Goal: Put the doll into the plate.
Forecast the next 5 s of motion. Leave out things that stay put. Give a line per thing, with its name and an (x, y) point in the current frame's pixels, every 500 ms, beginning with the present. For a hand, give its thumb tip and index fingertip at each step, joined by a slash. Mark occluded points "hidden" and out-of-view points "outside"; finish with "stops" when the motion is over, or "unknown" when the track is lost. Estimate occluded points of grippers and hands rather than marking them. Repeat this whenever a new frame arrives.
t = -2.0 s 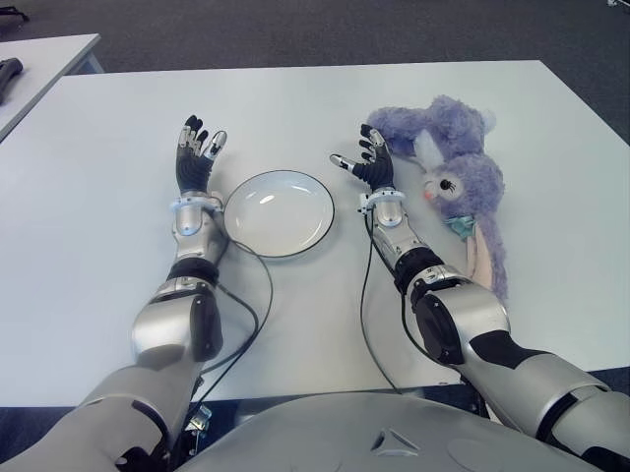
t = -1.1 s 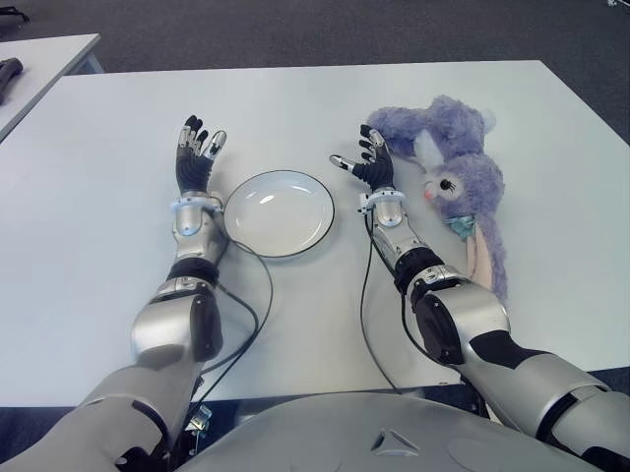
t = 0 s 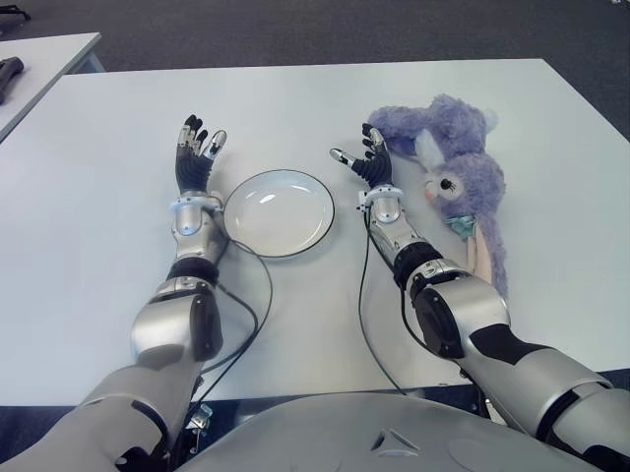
right robot hand: (331, 151)/(365, 128) (329, 145)/(362, 121) (320, 107)/(357, 77) (322, 89)/(360, 57) (325, 81)/(364, 46) (326, 61)/(368, 21) (350, 17)/(398, 6) (373, 0)/(421, 0) (395, 0)/(439, 0) (417, 0)/(457, 0) (427, 6)/(463, 0)

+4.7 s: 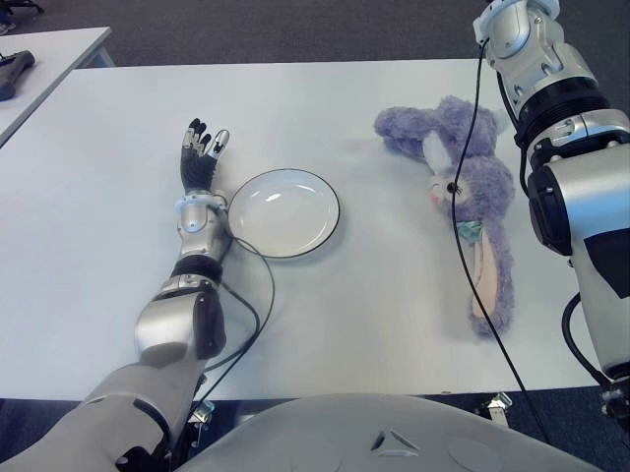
right robot hand: (425, 0)/(465, 0) (428, 10)/(462, 0) (431, 20)/(459, 0) (439, 46)/(462, 13) (448, 77)/(467, 29) (456, 98)/(470, 42) (465, 103)/(471, 51) (469, 66)/(483, 0) (461, 69)/(481, 1) (456, 75)/(476, 3) (453, 88)/(471, 14)

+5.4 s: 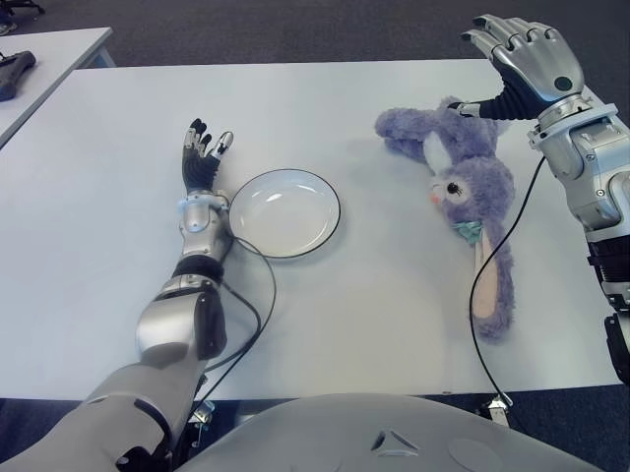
purple plush rabbit doll: (465, 185) (465, 185) (465, 185) (459, 184) (448, 183) (444, 183) (442, 182) stops
right robot hand: (448, 106)/(462, 36) (443, 119)/(453, 54) (436, 135)/(444, 76) (420, 142)/(427, 88) (409, 134)/(414, 94) (415, 122)/(414, 102) (420, 111)/(417, 102) (424, 107)/(420, 98) (426, 106)/(421, 97) stops

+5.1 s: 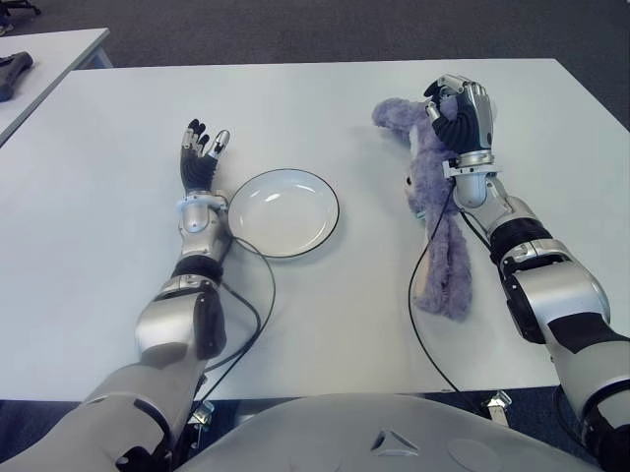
purple plush rabbit doll: (439, 179) (437, 173) (422, 160) (421, 166) (413, 172) (406, 177) stops
right robot hand: (429, 102)/(425, 94) (435, 93)/(430, 85) (437, 73)/(431, 63) (436, 60)/(431, 49) (439, 49)/(434, 38) (442, 38)/(437, 28) (436, 47)/(430, 37) (414, 79)/(416, 40) (401, 107)/(407, 42) (398, 112)/(402, 45) (397, 113)/(400, 47)

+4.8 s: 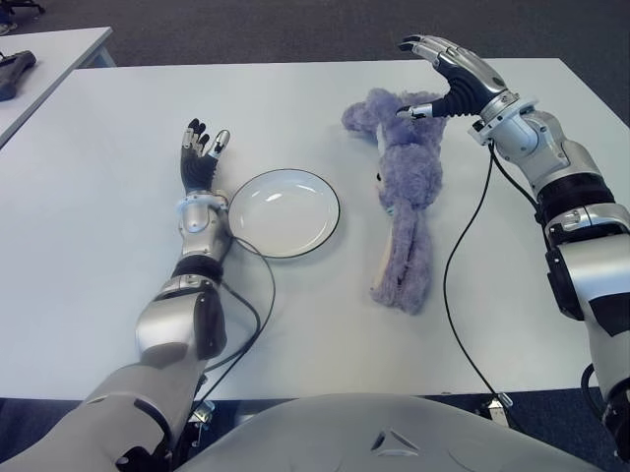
purple plush rabbit doll: (406, 177) (406, 177) (406, 177) (406, 177) (406, 177) (406, 177) (406, 177) (402, 176) (386, 174) (379, 172) (374, 171)
right robot hand: (397, 112)/(399, 46) (399, 115)/(402, 48) (407, 132)/(406, 68) (416, 159)/(412, 104) (419, 171)/(413, 120) (420, 177)/(414, 127) (421, 178)/(415, 128) (416, 176)/(411, 126) (388, 174)/(390, 123) (380, 171)/(383, 122) (375, 172)/(378, 123)

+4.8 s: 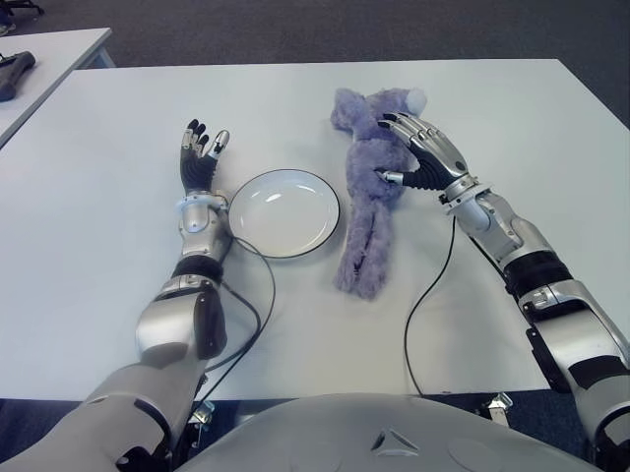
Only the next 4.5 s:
right robot hand: (376, 172)/(379, 123) (374, 172)/(376, 124) (374, 172)/(379, 134) (386, 159)/(385, 141) (390, 156)/(387, 138) (390, 156)/(391, 138) (387, 159)/(398, 141) (385, 162)/(401, 144) stops

